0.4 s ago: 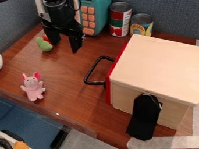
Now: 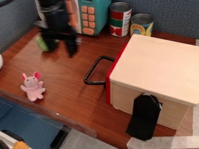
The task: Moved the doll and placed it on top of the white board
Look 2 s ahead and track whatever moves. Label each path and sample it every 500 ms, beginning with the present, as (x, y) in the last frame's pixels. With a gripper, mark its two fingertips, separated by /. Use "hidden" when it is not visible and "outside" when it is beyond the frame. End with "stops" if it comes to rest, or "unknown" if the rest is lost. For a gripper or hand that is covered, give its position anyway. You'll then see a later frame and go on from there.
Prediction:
pink plush mouse doll: (33, 87) (33, 87) (33, 87) (32, 88) (50, 64)
black robot gripper: (51, 50)/(71, 57) (20, 66)/(39, 72) (16, 85)/(35, 95) (24, 91)/(36, 97) (47, 68)/(54, 71)

